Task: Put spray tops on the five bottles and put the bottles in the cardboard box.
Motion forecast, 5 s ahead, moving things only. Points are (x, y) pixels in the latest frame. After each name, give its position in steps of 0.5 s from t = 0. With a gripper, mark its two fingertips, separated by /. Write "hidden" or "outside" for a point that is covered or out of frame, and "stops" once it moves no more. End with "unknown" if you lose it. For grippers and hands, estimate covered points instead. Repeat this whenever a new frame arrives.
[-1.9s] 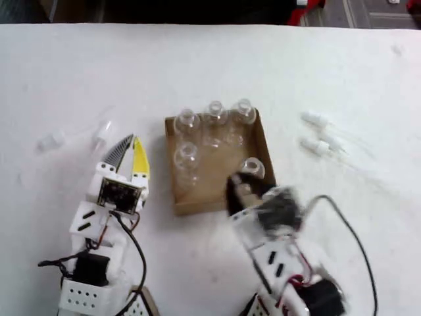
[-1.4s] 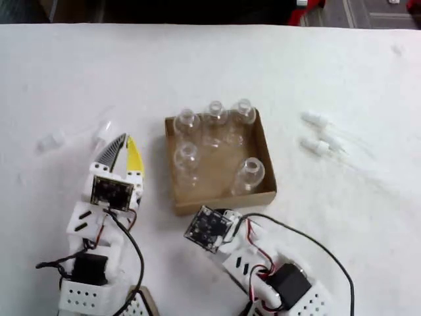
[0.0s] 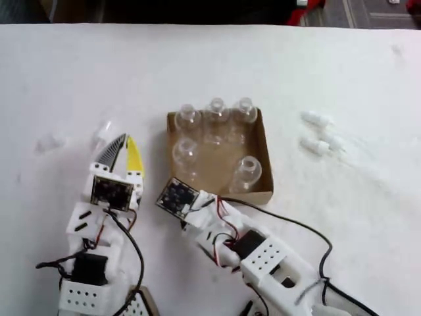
left gripper: (126, 133)/(129, 136) (126, 133)/(129, 136) (126, 133)/(129, 136) (120, 132)/(124, 135) (89, 130)/(94, 133) (59, 115)/(64, 116) (52, 111)/(59, 112) (54, 130)/(69, 130) (66, 134)/(83, 135) (80, 133)/(99, 136) (94, 132)/(114, 136)
right gripper: (180, 205)/(184, 201) (180, 203)/(184, 199) (187, 201)/(191, 197) (203, 196)/(208, 192) stops

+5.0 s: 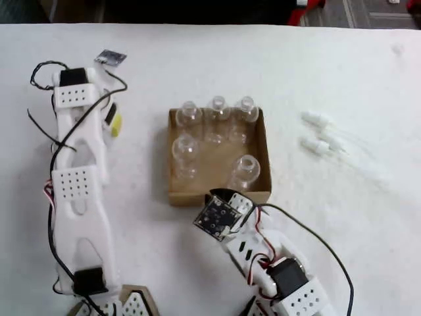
white spray top: hidden hidden hidden hidden (138, 32) (174, 24) (183, 42) (186, 55) (186, 67) (187, 80) (189, 86)
left gripper: (94, 132)/(114, 136) (106, 116)/(124, 120) (117, 100)/(134, 104) (125, 76)/(141, 79) (129, 27)/(150, 28) (165, 17)/(186, 18) (176, 34)/(193, 37) (179, 48)/(194, 50) (180, 61)/(194, 62) (180, 72)/(195, 74) (182, 77)/(201, 80)

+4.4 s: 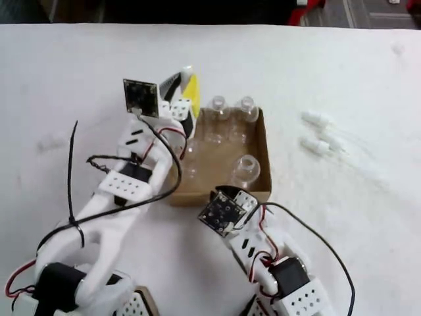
white spray top: (187, 79) (188, 82) (191, 102) stops
left gripper: (180, 72)/(195, 74) (182, 75)/(197, 77) (182, 86)/(220, 91) (136, 101)/(169, 100) (90, 117)/(118, 108) (43, 132)/(67, 117) (47, 143)/(57, 117) (52, 155)/(58, 121) (55, 156)/(60, 135) (40, 121)/(47, 108) (48, 77)/(61, 69)

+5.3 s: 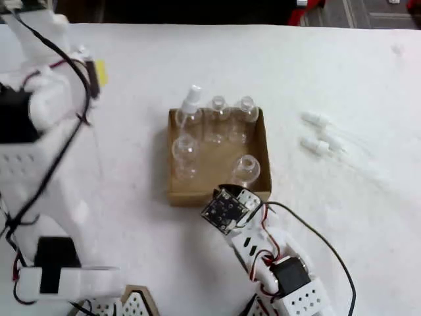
white spray top: (84, 71) (112, 74) (99, 115) (82, 153) (132, 115) (149, 97) (174, 87) (166, 81) (172, 90) (174, 101) (180, 111)
left gripper: (82, 65)/(102, 61) (102, 63)/(130, 65) (84, 92)/(122, 96) (65, 138)/(105, 140) (114, 100)/(146, 101) (132, 82)/(164, 82) (158, 72)/(187, 74) (152, 65)/(178, 65) (160, 73)/(184, 73) (164, 89)/(186, 90) (171, 101)/(193, 102)
right gripper: (214, 190)/(219, 186) (222, 195)/(227, 191) (230, 193)/(235, 190) (236, 192)/(241, 189) (237, 186)/(243, 184) (254, 171)/(260, 170) stops

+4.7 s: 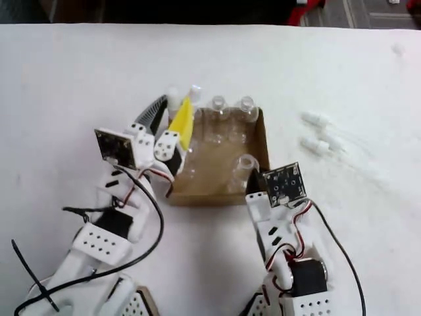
clear plastic bottle: (185, 156) (184, 159) (184, 163) (185, 165) (185, 166) (187, 168) (188, 169) (188, 170) (189, 170) (192, 171) (193, 171)
white spray top: (175, 105) (183, 115) (182, 124) (184, 124) (185, 124) (186, 130) (187, 137) (186, 141) (185, 145) (190, 149) (191, 150)
left gripper: (166, 95)/(187, 96) (175, 105)/(196, 107) (174, 114)/(195, 116) (176, 115)/(196, 117) (178, 117)/(197, 118) (179, 124)/(198, 126) (179, 130)/(199, 132) (178, 133)/(199, 134) (176, 136)/(199, 136) (181, 129)/(212, 134) (181, 120)/(218, 126)
right gripper: (254, 169)/(260, 168) (254, 169)/(260, 168) (254, 169)/(260, 168) (254, 169)/(260, 168) (254, 169)/(260, 168) (254, 167)/(259, 166) (254, 166)/(259, 165) (255, 166)/(260, 165) (256, 165)/(262, 165) (259, 165)/(264, 164) (264, 166)/(269, 164)

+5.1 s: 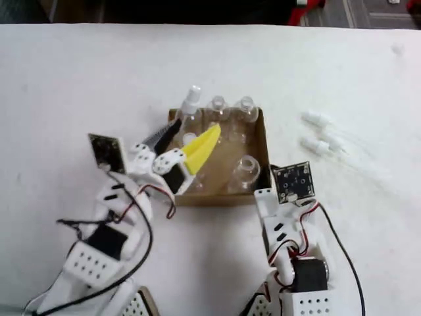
left gripper: (180, 118)/(218, 124) (129, 120)/(157, 120) (90, 113)/(101, 111) (89, 112)/(93, 114) (100, 115)/(105, 117) (108, 117)/(113, 119) (117, 118)/(121, 120) (125, 120)/(129, 122) (123, 115)/(126, 117) (124, 115)/(128, 117) (126, 115)/(130, 117)
right gripper: (265, 166)/(270, 165) (280, 162)/(285, 162) (286, 157)/(292, 157) (286, 154)/(291, 154) (285, 153)/(290, 154) (295, 151)/(300, 152) (305, 149)/(311, 149) (316, 146)/(321, 147) (319, 137)/(324, 137) (312, 125)/(321, 122) (304, 115)/(317, 105)

